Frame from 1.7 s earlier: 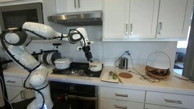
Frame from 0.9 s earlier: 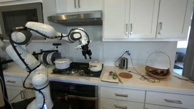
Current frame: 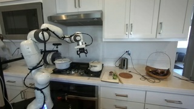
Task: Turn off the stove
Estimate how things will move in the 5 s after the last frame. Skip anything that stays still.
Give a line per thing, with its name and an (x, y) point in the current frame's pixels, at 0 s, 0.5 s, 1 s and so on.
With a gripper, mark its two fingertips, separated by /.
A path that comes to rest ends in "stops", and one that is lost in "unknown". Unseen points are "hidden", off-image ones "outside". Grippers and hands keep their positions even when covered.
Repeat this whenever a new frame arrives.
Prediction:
gripper: (86, 57)/(80, 57) (85, 58)/(79, 59) (83, 58)/(78, 59) (81, 61)/(76, 61) (76, 64)/(72, 63) (74, 65)/(70, 64) (74, 66)/(70, 65) (73, 67)/(68, 66) (73, 68)/(68, 68) (74, 69)/(69, 70) (74, 69)/(69, 70)

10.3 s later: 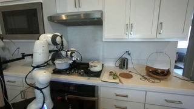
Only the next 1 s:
gripper: (75, 70)/(72, 69) (74, 65)/(71, 64) (72, 62)/(69, 61)

